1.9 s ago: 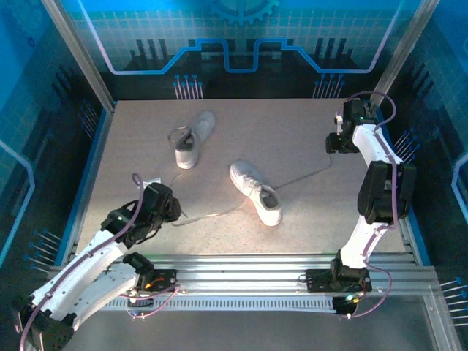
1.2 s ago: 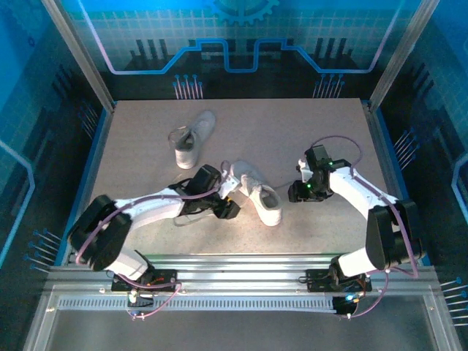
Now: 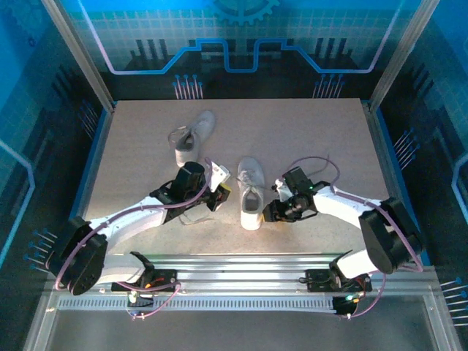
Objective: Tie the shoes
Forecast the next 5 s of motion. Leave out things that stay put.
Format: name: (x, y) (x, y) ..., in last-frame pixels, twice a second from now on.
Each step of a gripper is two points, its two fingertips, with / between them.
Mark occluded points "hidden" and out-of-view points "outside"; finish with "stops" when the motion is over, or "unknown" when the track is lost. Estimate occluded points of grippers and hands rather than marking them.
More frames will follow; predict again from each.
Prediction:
grey shoelace: (251, 188) (251, 186) (254, 184) (254, 184) (254, 184) (254, 184) (245, 177) (241, 185) (238, 188) stops
robot's left gripper: (230, 191)/(230, 191) (236, 182)/(236, 182) (243, 175)/(243, 175) (249, 170)/(249, 170) (249, 172)/(249, 172) (246, 170)/(246, 171) (239, 182)/(239, 182) (235, 184)/(235, 184) (236, 171)/(236, 171) (240, 169)/(240, 169) (243, 165)/(243, 165)
robot's right gripper: (265, 219)/(274, 219) (265, 189)/(275, 184) (267, 178)/(277, 174) (295, 185)/(307, 187) (295, 174)/(307, 177) (301, 179)/(301, 179) (249, 141)/(249, 141) (222, 173)/(230, 172) (245, 172)/(257, 165) (236, 179)/(246, 166) (236, 171)/(238, 169)

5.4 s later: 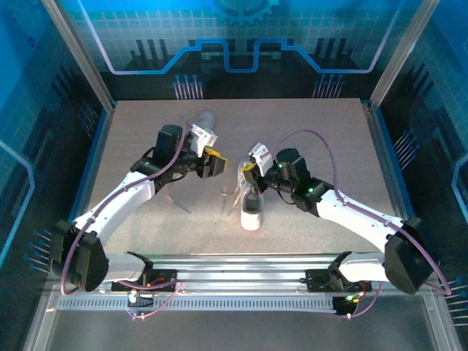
grey shoelace: (238, 189) (238, 189) (238, 189) (239, 185) (244, 187) (250, 192) stops
robot's left gripper: (220, 157)/(228, 162) (214, 181)/(219, 187) (219, 190)/(227, 193) (219, 175)/(219, 175) (237, 179)/(237, 180) (269, 207)/(270, 207) (267, 193)/(272, 207) (223, 165)/(234, 171) (239, 165)/(247, 169) (243, 164)/(243, 164) (242, 159)/(242, 159)
robot's right gripper: (243, 169)/(243, 169) (244, 173)/(244, 173) (243, 176)/(243, 176) (247, 173)/(247, 173) (242, 167)/(242, 167) (243, 171)/(243, 171) (243, 170)/(243, 170) (241, 174)/(241, 174) (240, 175)/(240, 175) (241, 181)/(247, 172) (255, 200)/(260, 193)

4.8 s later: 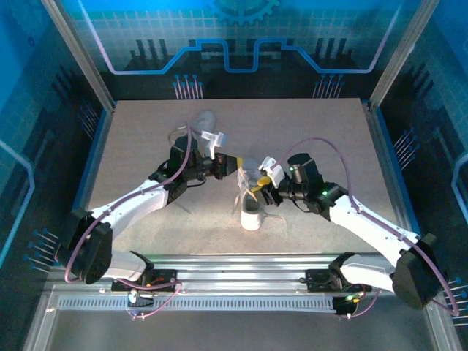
robot's left gripper: (241, 161)/(241, 161) (242, 159)/(242, 159) (242, 159)/(242, 159) (240, 158)/(240, 158) (232, 156)/(232, 156) (225, 175)/(226, 175) (218, 168)/(223, 173) (250, 180)/(251, 188) (253, 190)/(253, 190) stops
robot's right gripper: (253, 191)/(259, 183) (255, 202)/(260, 195) (259, 198)/(260, 197) (264, 200)/(264, 200) (266, 207)/(266, 207) (267, 203)/(267, 203) (265, 203)/(265, 203) (265, 197)/(265, 197) (265, 197)/(265, 197) (264, 196)/(264, 196) (264, 192)/(265, 191)

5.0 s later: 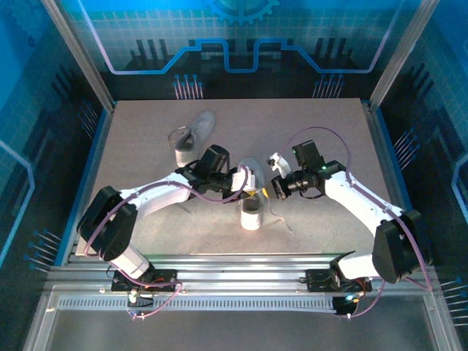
robot's left gripper: (254, 192)/(254, 193) (253, 193)/(253, 193) (252, 193)/(252, 193) (251, 193)/(251, 193) (250, 186)/(250, 186) (251, 178)/(251, 179) (248, 175)/(251, 183) (249, 172)/(252, 184) (251, 176)/(253, 184) (252, 179)/(253, 180) (253, 182)/(253, 182)
robot's right gripper: (264, 192)/(265, 191) (264, 181)/(270, 179) (255, 179)/(261, 179) (252, 182)/(253, 182) (258, 175)/(258, 175) (258, 177)/(258, 177) (258, 178)/(258, 178) (257, 179)/(257, 179) (257, 181)/(257, 181) (257, 181)/(257, 181) (255, 188)/(257, 184)

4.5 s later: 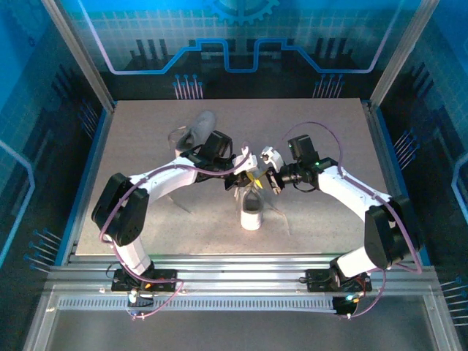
robot's left gripper: (252, 179)/(252, 181) (253, 182)/(253, 182) (253, 182)/(253, 182) (252, 182)/(252, 182) (252, 180)/(252, 180) (252, 179)/(252, 179) (253, 177)/(254, 179) (243, 171)/(245, 181) (227, 176)/(230, 186) (232, 181)/(233, 193) (233, 181)/(234, 193)
robot's right gripper: (257, 181)/(257, 181) (255, 188)/(257, 185) (263, 177)/(266, 176) (256, 178)/(258, 177) (255, 180)/(256, 180) (255, 181)/(255, 181) (261, 179)/(261, 179) stops

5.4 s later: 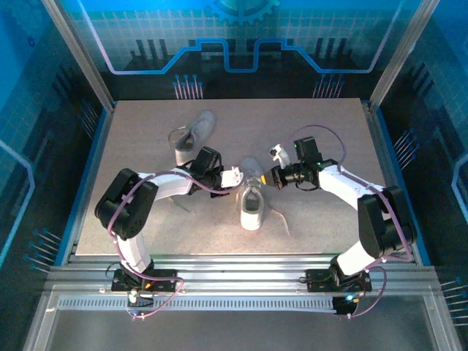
robot's left gripper: (234, 186)/(234, 186) (227, 184)/(227, 184) (249, 205)/(249, 205) (272, 210)/(272, 210) (281, 216)/(281, 217) (273, 203)/(276, 216) (235, 166)/(249, 192) (210, 156)/(228, 175) (221, 174)/(226, 193) (231, 172)/(232, 190) (240, 177)/(239, 197)
robot's right gripper: (262, 179)/(262, 179) (262, 174)/(262, 174) (251, 168)/(251, 168) (239, 164)/(239, 164) (232, 167)/(232, 167) (230, 164)/(235, 158) (261, 171)/(270, 163) (268, 206)/(275, 195) (270, 213)/(274, 205) (273, 205)/(273, 205) (274, 202)/(274, 202)

